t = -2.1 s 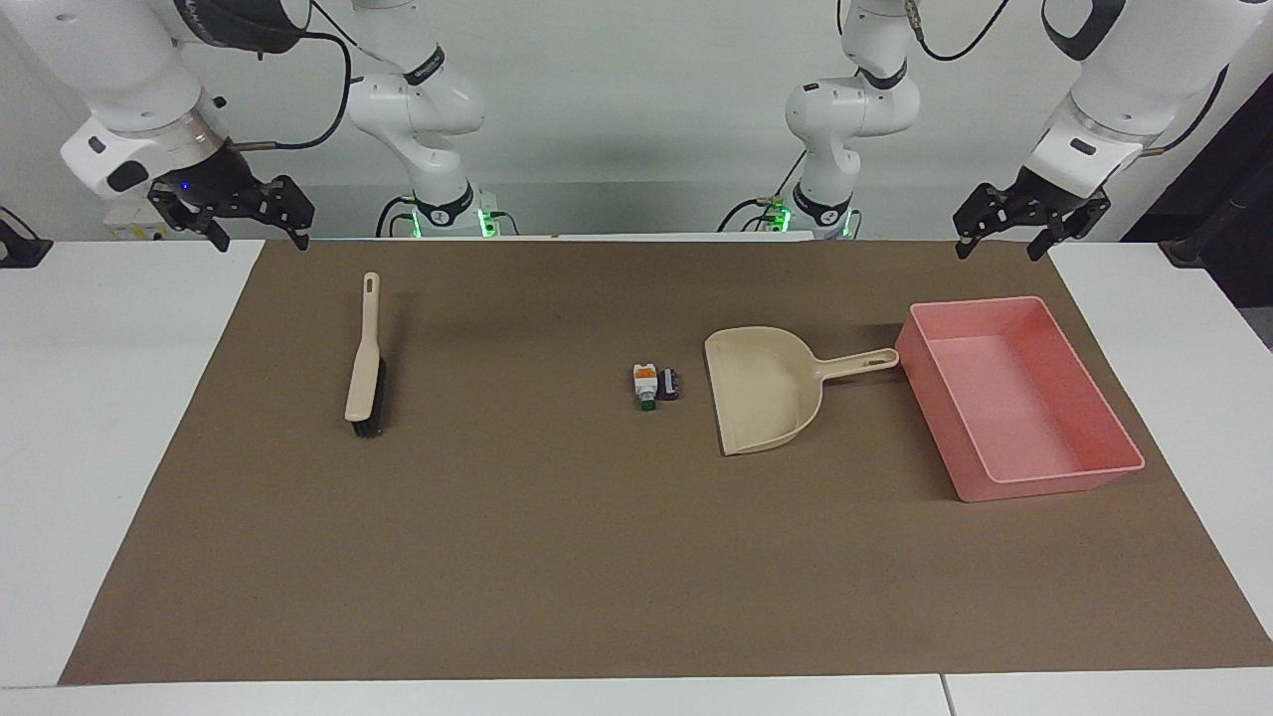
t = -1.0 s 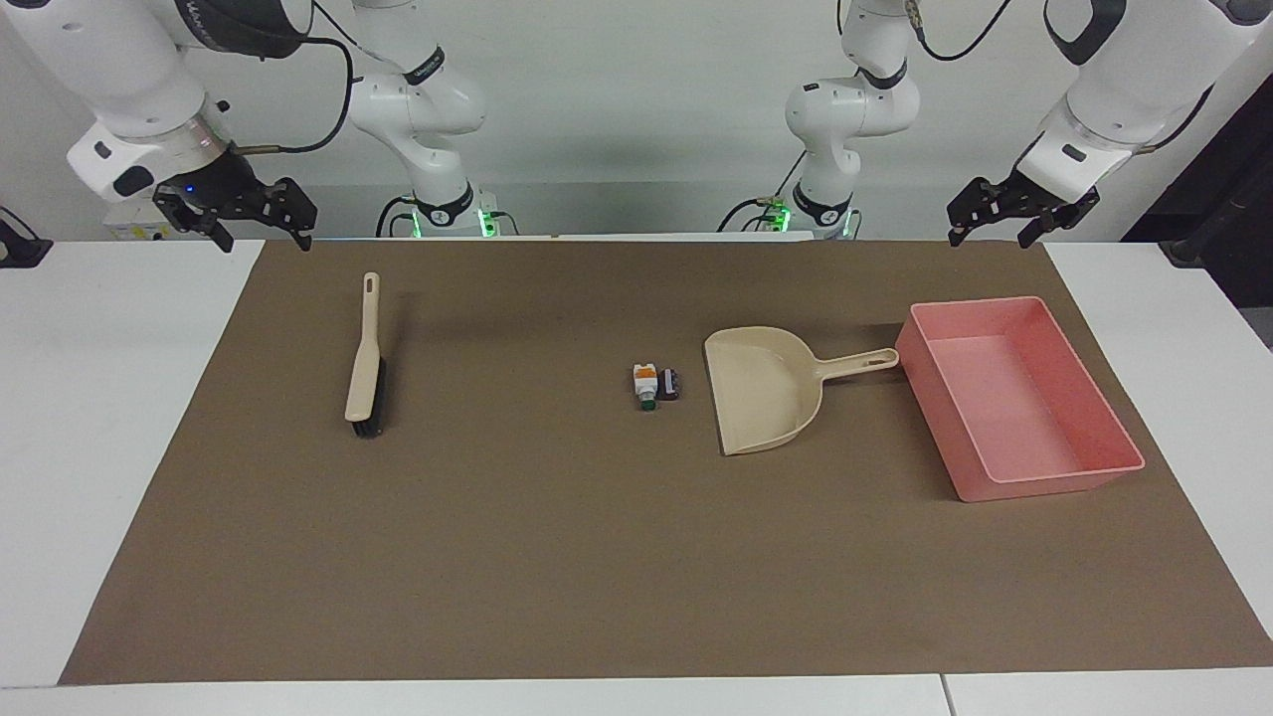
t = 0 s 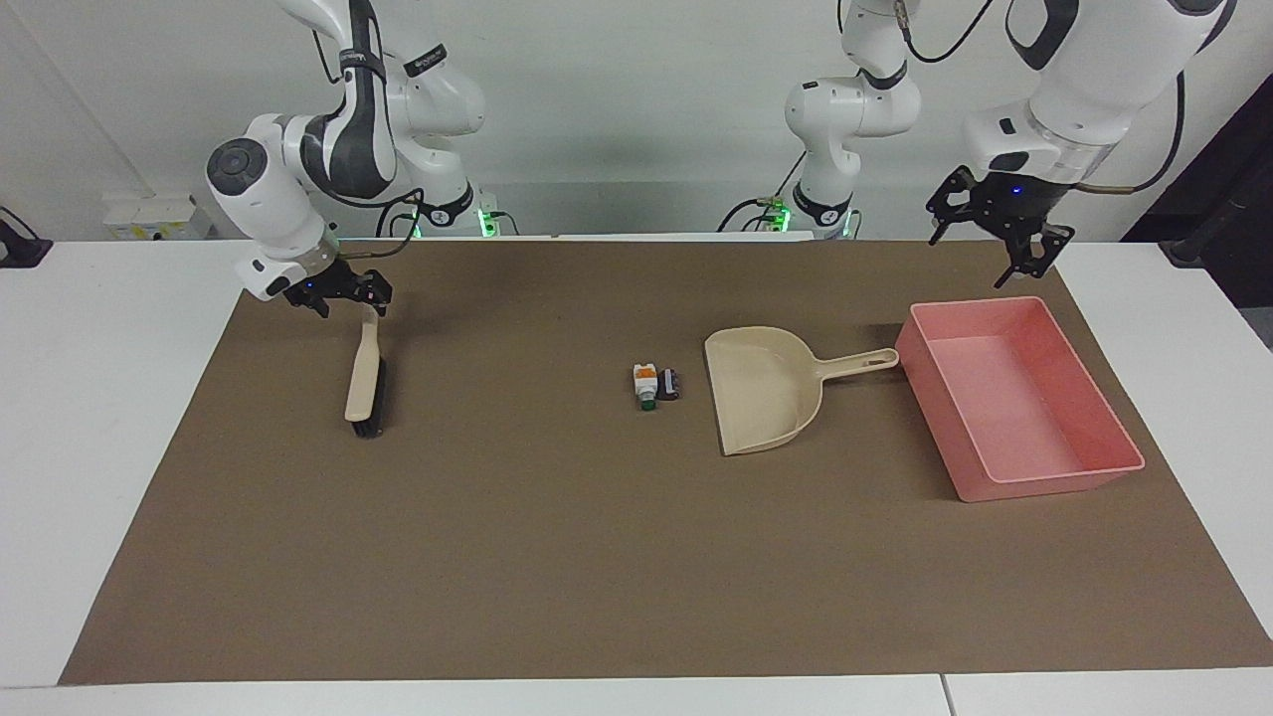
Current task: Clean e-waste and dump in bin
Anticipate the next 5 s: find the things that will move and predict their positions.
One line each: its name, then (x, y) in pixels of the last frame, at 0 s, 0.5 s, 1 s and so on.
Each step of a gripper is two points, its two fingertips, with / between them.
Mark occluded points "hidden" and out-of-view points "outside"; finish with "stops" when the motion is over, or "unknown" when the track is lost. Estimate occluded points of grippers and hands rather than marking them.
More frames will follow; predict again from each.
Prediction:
beige hand brush: (366, 366) (366, 366) (366, 366) (366, 366) (364, 366) (386, 362) (447, 352) (521, 345) (560, 351) (587, 358) (601, 365)
beige dustpan: (772, 386) (772, 386) (772, 386) (772, 386) (772, 386) (772, 389) (771, 394) (755, 387) (741, 380) stops
robot's left gripper: (943, 241)/(1004, 278) (891, 281)/(921, 330) (844, 328)/(864, 374) (831, 346)/(849, 389) (829, 346)/(847, 387) (833, 365)/(840, 380) (837, 370)/(844, 386) (817, 360)/(822, 376) (806, 358)/(810, 374) (801, 350)/(805, 367) (801, 350)/(804, 366)
robot's right gripper: (327, 315)/(381, 314) (339, 324)/(387, 322) (347, 323)/(390, 322) (356, 323)/(387, 322) (365, 324)/(379, 323) (366, 315)/(381, 314) (438, 296)/(454, 294) (513, 295)/(528, 293) (543, 297)/(558, 295) (577, 309)/(591, 307) (588, 318)/(602, 317)

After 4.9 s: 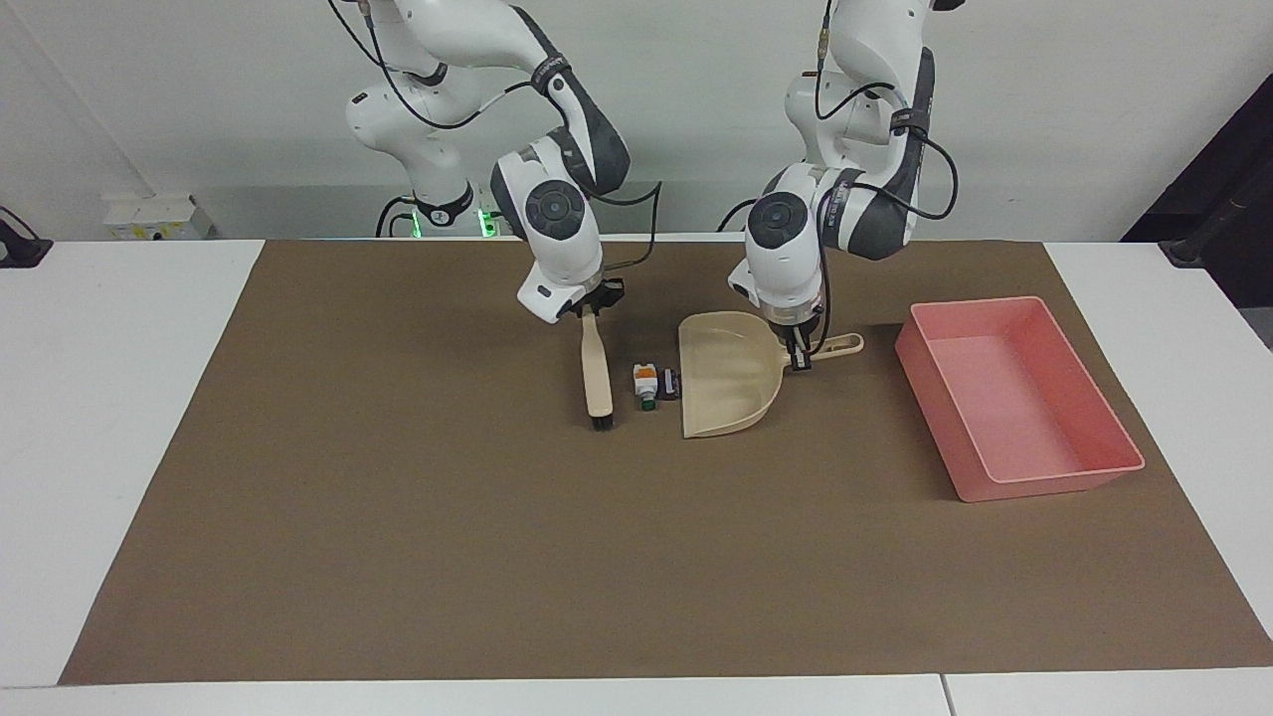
beige hand brush: (595, 364) (617, 368) (634, 364) (649, 362) (670, 360) (684, 360) (677, 354) (613, 349) (505, 351) (395, 359) (368, 369)
beige dustpan: (740, 370) (740, 370) (740, 370) (740, 370) (740, 370) (740, 370) (742, 371) (750, 373) (775, 370) (848, 359) (970, 345)
white, orange and green push-button switch: (646, 386) (647, 386) (654, 386) (671, 384) (690, 384) (704, 382) (718, 381) (723, 384) (747, 381) (820, 368) (948, 355)
black capacitor: (668, 384) (668, 384) (673, 384) (689, 382) (723, 384) (722, 384) (736, 383) (741, 388) (766, 386) (853, 376) (1001, 360)
robot's left gripper: (801, 350)/(804, 366) (801, 349)/(804, 366) (802, 348)/(805, 365) (802, 348)/(805, 364) (803, 348)/(806, 364) (803, 348)/(806, 364) (805, 349)/(808, 365) (815, 358)/(817, 374) (834, 359)/(836, 376) (914, 344)/(918, 362) (1050, 317)/(1061, 334)
robot's right gripper: (581, 315)/(595, 313) (606, 320)/(620, 319) (624, 313)/(637, 312) (642, 316)/(655, 315) (662, 314)/(676, 313) (679, 314)/(693, 313) (690, 311)/(704, 311) (637, 296)/(652, 295) (490, 297)/(506, 296) (384, 301)/(399, 300) (369, 322)/(384, 322)

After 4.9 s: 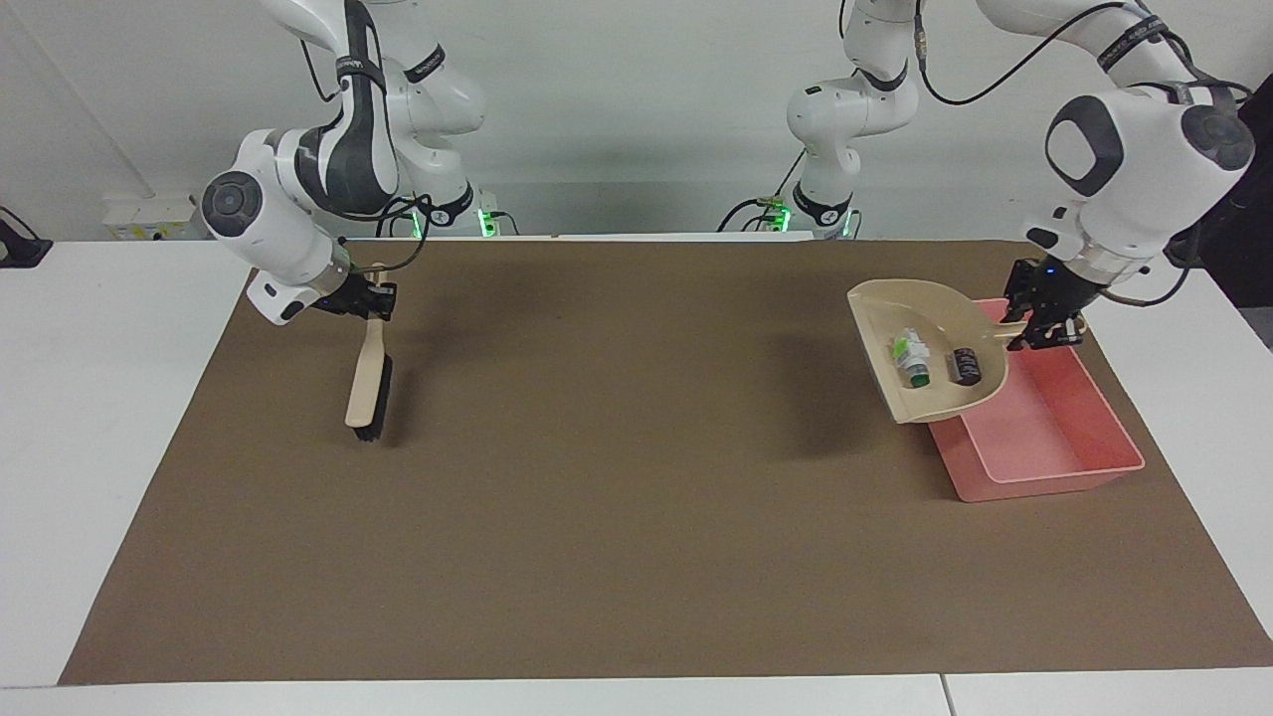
beige dustpan: (935, 348) (1060, 336) (1071, 350) (1079, 355) (1076, 311) (956, 316) (823, 358) (770, 385) (741, 398) (731, 400) (730, 400)
white, orange and green push-button switch: (911, 358) (1044, 346) hidden hidden hidden hidden hidden hidden hidden hidden hidden
black capacitor: (965, 366) (1092, 347) (1027, 386) (988, 418) (1048, 436) (1065, 441) stops
robot's left gripper: (1010, 327)/(1019, 345) (1133, 298)/(1148, 314) (1168, 306)/(1183, 323) (1166, 300)/(1179, 319) (1177, 242)/(1191, 262) (1043, 278)/(1051, 298) (887, 334)/(892, 352) (829, 366)/(833, 383) (803, 378)/(807, 395) (794, 376)/(800, 401) (838, 331)/(875, 366)
robot's right gripper: (371, 318)/(386, 318) (364, 324)/(379, 324) (366, 328)/(381, 328) (354, 327)/(389, 327) (330, 320)/(384, 320) (280, 292)/(344, 292) (226, 221)/(301, 222) (226, 238)/(301, 239) (223, 241)/(298, 243) stops

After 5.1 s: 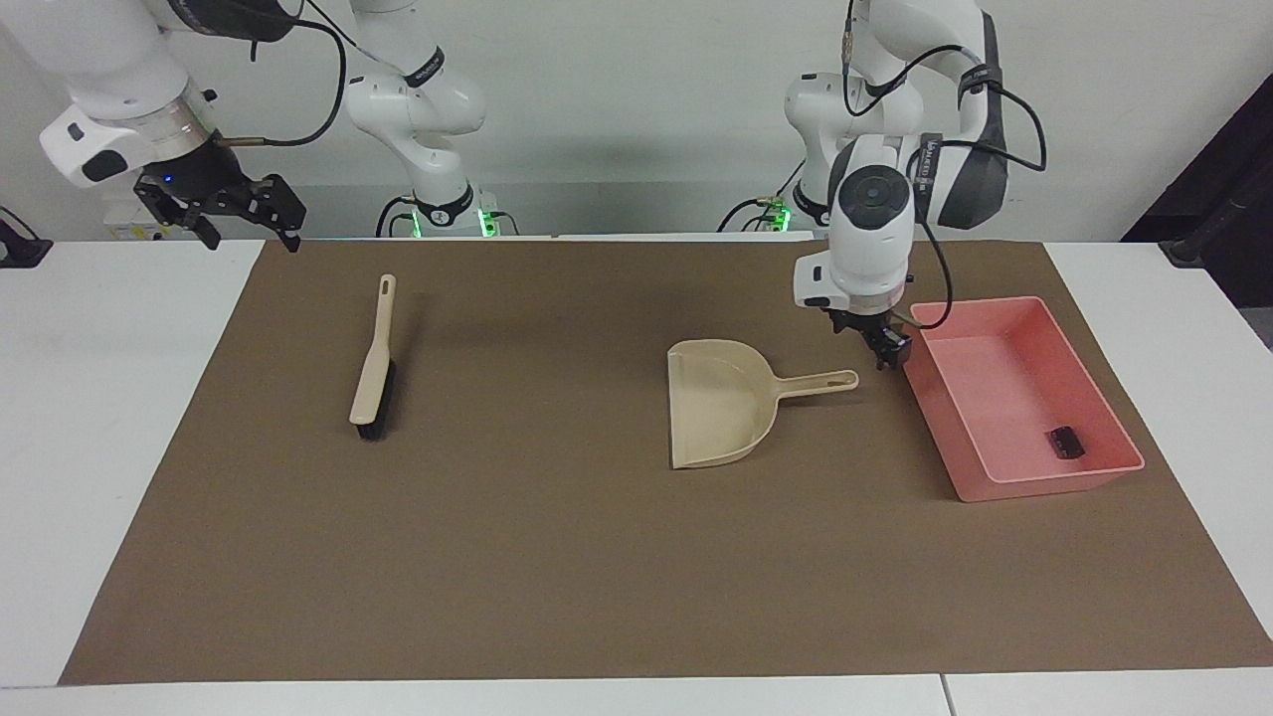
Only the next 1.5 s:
robot's left gripper: (847, 330)/(889, 362) (894, 340)/(955, 350) (967, 290)/(1036, 295) (978, 258)/(1047, 262)

